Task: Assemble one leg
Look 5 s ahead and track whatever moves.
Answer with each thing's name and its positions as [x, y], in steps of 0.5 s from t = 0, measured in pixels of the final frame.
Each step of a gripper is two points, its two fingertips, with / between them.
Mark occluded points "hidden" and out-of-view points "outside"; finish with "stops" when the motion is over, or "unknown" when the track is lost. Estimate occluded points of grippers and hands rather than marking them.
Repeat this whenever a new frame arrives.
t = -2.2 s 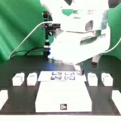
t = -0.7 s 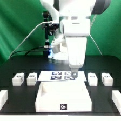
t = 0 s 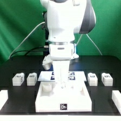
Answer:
white square tabletop: [64, 97] [62, 99] [61, 99] [67, 100] [85, 103] [91, 104] [92, 104] stops
gripper: [62, 89]/[62, 81] [62, 86]/[62, 85] [62, 86]/[62, 85] [64, 86]/[64, 85] [84, 91]/[84, 91] [88, 92]/[88, 91] [88, 94]/[87, 88] [88, 96]/[86, 87] [88, 97]/[86, 87] [88, 85]/[93, 77] [90, 82]/[104, 76]

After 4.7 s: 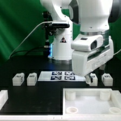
white table leg with tags: [107, 79] [107, 79] [107, 79] [107, 79] [107, 79] [108, 79] [108, 79] [109, 77] [110, 73] [109, 67] [109, 60]
gripper: [91, 83]/[101, 75] [98, 80]/[116, 76] [102, 78]/[120, 76] [104, 75]/outside [104, 75]/outside [103, 80]/[119, 79] [102, 80]/[118, 79] [107, 80]/[114, 80] [107, 80]/[114, 80] [107, 63]/[115, 62] [104, 57]/[113, 56]

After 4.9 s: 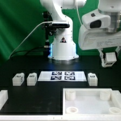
white table leg with tags: [109, 60] [110, 60] [108, 63] [112, 75] [117, 87] [116, 95] [115, 98] [115, 99] stops
gripper: [105, 58]/[114, 57] [103, 56]/[113, 54] [100, 55]/[111, 54] [110, 64]/[120, 63] [110, 82]/outside [110, 87]/[120, 85] [108, 92]/[119, 91] [108, 92]/[120, 91] [102, 93]/outside [101, 94]/outside [98, 86]/outside

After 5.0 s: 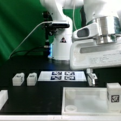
gripper: [98, 86]/outside [102, 87]/outside [100, 94]/outside [107, 93]/[118, 92] [108, 93]/[119, 94] [114, 93]/[120, 96] [112, 91]/outside [106, 92]/outside [104, 94]/outside [111, 93]/outside [118, 93]/outside

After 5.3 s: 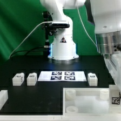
gripper: [120, 93]/outside [111, 92]/outside [101, 94]/outside [107, 93]/outside [111, 92]/[120, 96] [114, 92]/[115, 97] [114, 90]/outside [113, 92]/outside [106, 96]/outside [110, 96]/outside [114, 95]/outside

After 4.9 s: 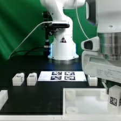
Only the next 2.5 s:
gripper: [113, 96]/outside [118, 96]/[120, 101] [119, 96]/[118, 101] [119, 93]/[118, 104] [120, 84]/outside [120, 85]/outside

